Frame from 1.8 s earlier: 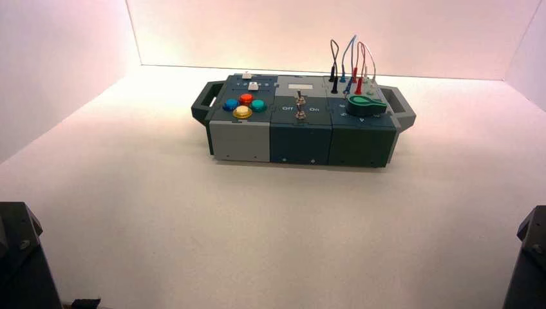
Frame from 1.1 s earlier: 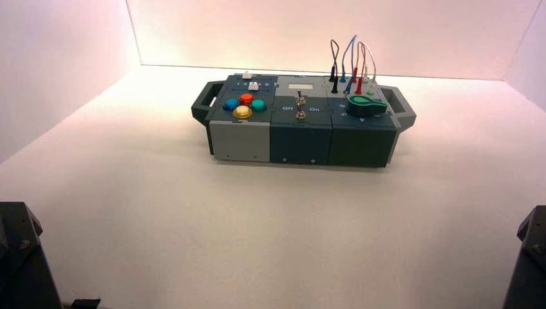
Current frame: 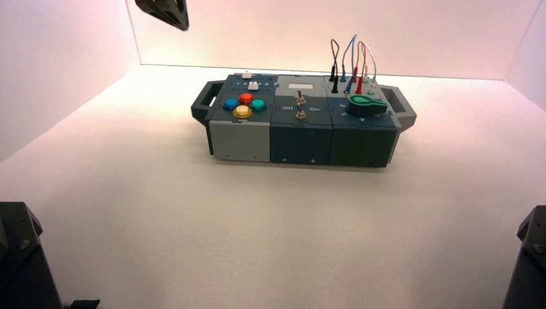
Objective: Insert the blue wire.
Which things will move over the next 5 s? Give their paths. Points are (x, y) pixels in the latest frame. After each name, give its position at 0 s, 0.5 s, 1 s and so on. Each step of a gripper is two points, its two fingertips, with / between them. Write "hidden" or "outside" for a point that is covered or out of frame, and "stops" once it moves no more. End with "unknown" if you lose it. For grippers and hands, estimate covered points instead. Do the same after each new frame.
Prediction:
robot's left gripper: (186, 21)/(186, 21) (209, 45)/(209, 45) (219, 59)/(219, 59) (222, 51)/(222, 51) (251, 41)/(251, 41) (274, 27)/(274, 27) stops
robot's right gripper: outside outside/(452, 2) (383, 21)/(425, 30) (363, 48)/(401, 55) (352, 66)/(390, 72) (345, 68)/(379, 74) (340, 71)/(374, 77) (345, 75)/(364, 79) (350, 72)/(354, 73) (352, 64)/(356, 64) (351, 66)/(356, 66)

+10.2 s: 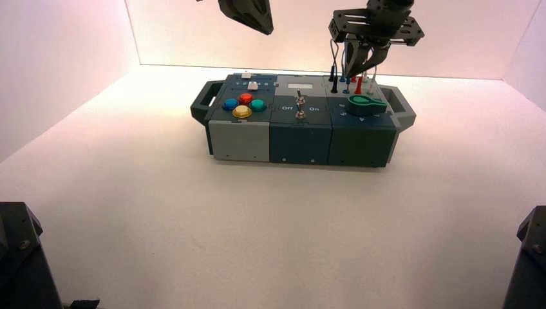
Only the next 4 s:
robot's right gripper: (349, 71)/(353, 71) (348, 68)/(353, 68) (347, 67)/(352, 67) (348, 70)/(352, 70) (349, 77)/(353, 77) (349, 84)/(353, 84) (347, 91)/(365, 91) (341, 77)/(369, 77) (351, 60)/(379, 59)

